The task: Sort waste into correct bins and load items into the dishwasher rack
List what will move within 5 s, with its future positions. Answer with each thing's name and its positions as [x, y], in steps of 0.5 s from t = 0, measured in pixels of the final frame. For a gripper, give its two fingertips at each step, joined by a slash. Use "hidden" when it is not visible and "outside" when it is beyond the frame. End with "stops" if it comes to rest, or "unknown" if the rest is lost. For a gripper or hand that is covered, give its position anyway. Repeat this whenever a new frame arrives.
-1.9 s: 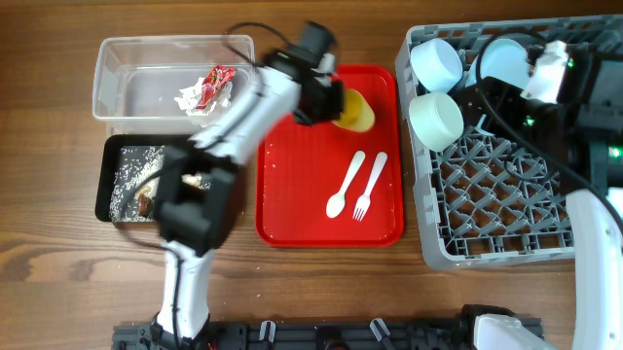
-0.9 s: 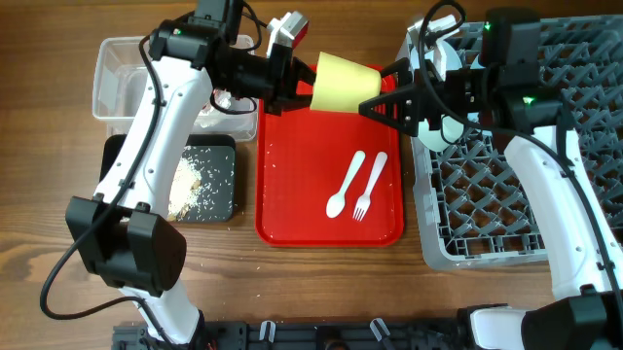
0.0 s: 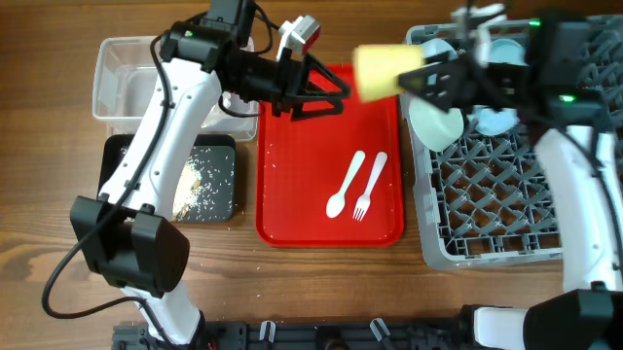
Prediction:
yellow cup: [387, 72] [487, 122] [505, 167] [463, 178] [469, 168] [464, 164] stops
robot's left gripper: [342, 106]/[348, 92] [333, 106]/[345, 94] [287, 108]/[315, 104] [273, 107]/[304, 105] [272, 108]/[304, 106] [272, 108]/[304, 106] [271, 110]/[303, 107] [271, 106]/[303, 104] [179, 86]/[231, 70] [162, 87]/[214, 68] [162, 87]/[214, 68]
robot's right gripper: [408, 77]/[411, 71] [486, 124]/[511, 137] [503, 161]/[535, 177] [459, 169]/[490, 181] [460, 163]/[491, 174] [454, 161]/[485, 171] [447, 153]/[490, 167] [439, 137]/[479, 147] [372, 171]/[405, 176] [355, 198]/[375, 204] [357, 204]/[373, 208]

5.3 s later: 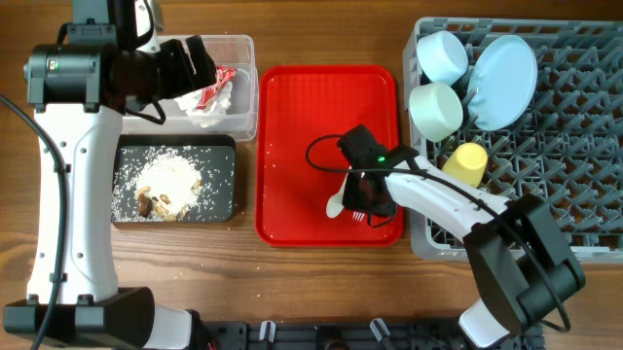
white plastic fork: [369, 187] [369, 191] hidden hidden hidden [518, 165] stops
robot's right gripper: [355, 203]/[371, 207] [358, 204]/[368, 205] [365, 192]/[376, 191] [445, 183]/[457, 187] [514, 155]/[524, 163] [504, 158]/[521, 173] [456, 130]/[492, 151] [339, 175]/[371, 185] [337, 198]/[355, 204] [333, 196]/[348, 201] [335, 205]/[336, 206]

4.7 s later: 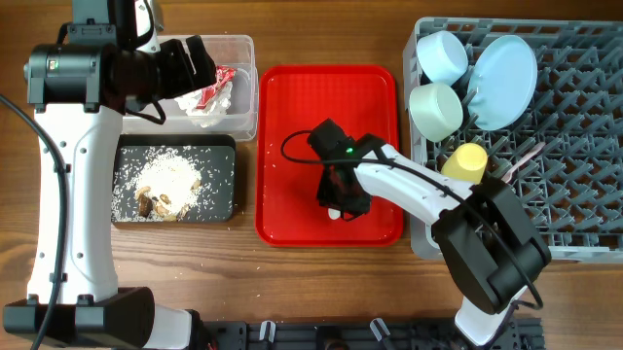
pale plastic spoon: [343, 187] [343, 187] hidden hidden hidden [536, 176] stops
robot's right gripper: [330, 203]/[345, 207] [334, 206]/[336, 206] [432, 145]/[434, 146] [549, 160]/[552, 164] [523, 132]/[563, 166] [495, 146]/[535, 179] [485, 138]/[548, 134] [429, 181]/[479, 169] [429, 183]/[477, 176] stops

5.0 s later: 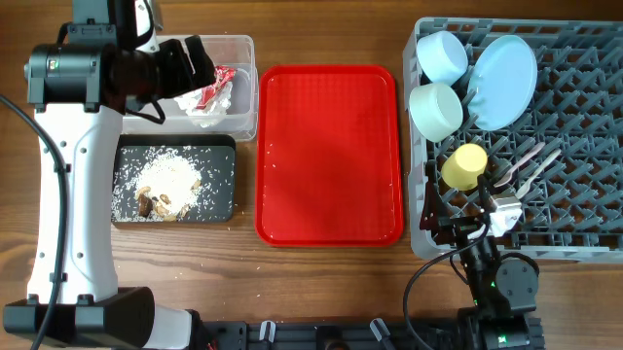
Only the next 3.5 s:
robot's left gripper: [159, 85]/[211, 66] [166, 29]/[230, 40] [177, 139]/[232, 155] [176, 172]/[229, 185] [175, 177]/[228, 189] [179, 181]/[230, 193] stops

